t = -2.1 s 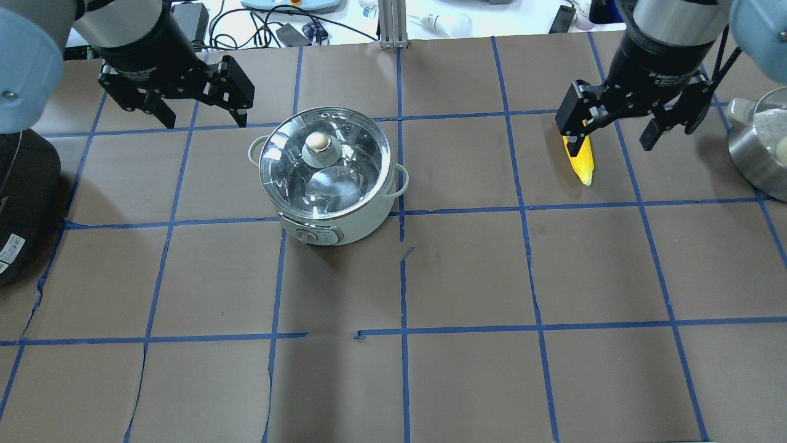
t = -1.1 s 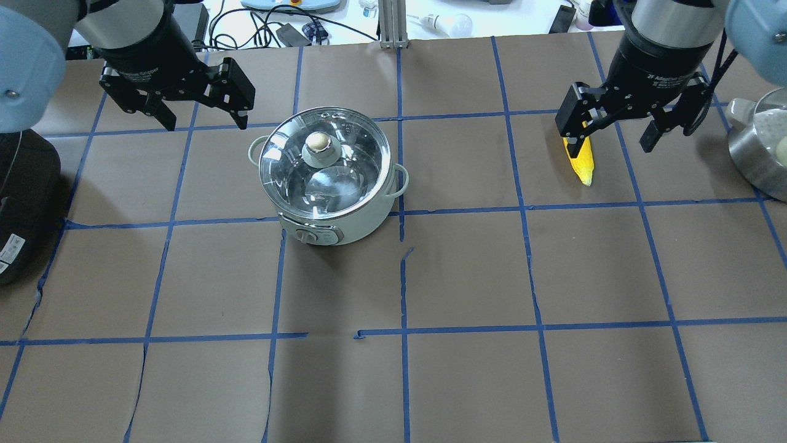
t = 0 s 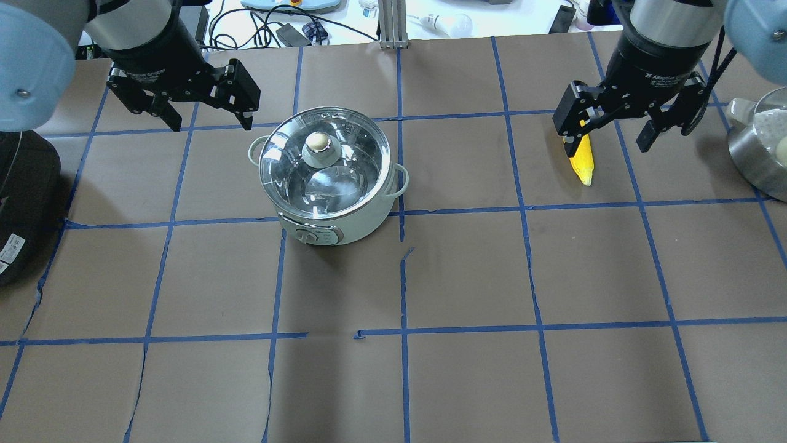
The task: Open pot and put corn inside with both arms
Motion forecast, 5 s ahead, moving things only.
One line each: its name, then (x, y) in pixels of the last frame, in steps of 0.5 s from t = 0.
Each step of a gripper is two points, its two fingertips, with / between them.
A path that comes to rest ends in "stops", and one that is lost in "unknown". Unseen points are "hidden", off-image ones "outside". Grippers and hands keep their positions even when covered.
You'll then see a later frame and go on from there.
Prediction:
glass pot lid: (325, 162) (325, 162) (325, 162) (325, 162) (325, 162) (325, 162) (325, 162) (325, 162) (325, 162) (327, 161) (298, 144)
robot's left gripper: (183, 127)/(248, 125) (181, 125)/(246, 123) (186, 126)/(250, 123) (205, 124)/(267, 115) (279, 126)/(333, 120) (299, 137)/(348, 132) (303, 142)/(348, 138) (304, 144)/(345, 140) (307, 146)/(342, 144) (311, 146)/(336, 144) (281, 126)/(308, 122)
robot's right gripper: (571, 152)/(638, 147) (571, 154)/(638, 149) (572, 156)/(638, 151) (572, 157)/(638, 152) (571, 155)/(635, 150) (576, 123)/(632, 121) (571, 120)/(619, 119) (567, 134)/(612, 133) (561, 148)/(603, 148) (562, 152)/(594, 152) (572, 148)/(587, 148)

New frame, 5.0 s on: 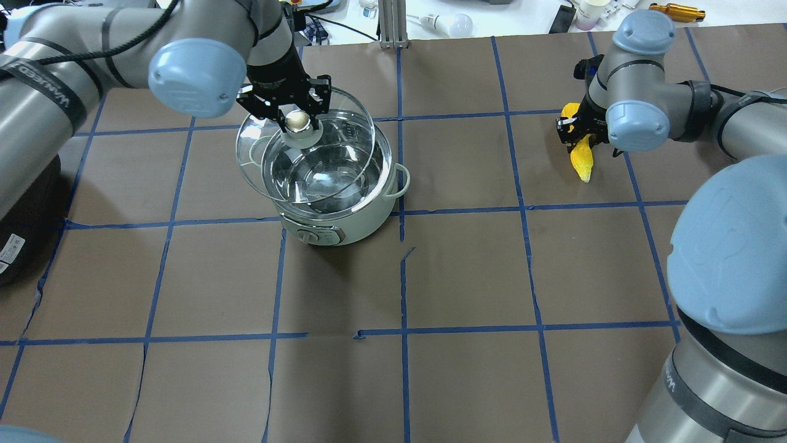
glass pot lid: (305, 145) (206, 134) (145, 160) (149, 193) (155, 206) (151, 209) (158, 214) (164, 218) stops
yellow corn cob: (578, 141) (565, 119) (480, 113) (378, 127) (340, 150) (334, 166) (334, 170) stops
robot's left gripper: (287, 128)/(313, 125) (185, 114)/(212, 110) (124, 146)/(149, 143) (131, 183)/(153, 181) (137, 196)/(158, 193) (135, 198)/(156, 195) (139, 195)/(161, 193) (147, 208)/(169, 205) (134, 199)/(172, 196) (142, 152)/(190, 148) (185, 117)/(243, 110)
robot's right gripper: (571, 148)/(587, 149) (567, 125)/(583, 126) (467, 112)/(484, 113) (371, 129)/(388, 128) (334, 154)/(350, 152) (319, 160)/(348, 156) (314, 142)/(363, 137) (400, 106)/(452, 109) (495, 116)/(553, 120) (549, 136)/(614, 133) (555, 137)/(622, 136)

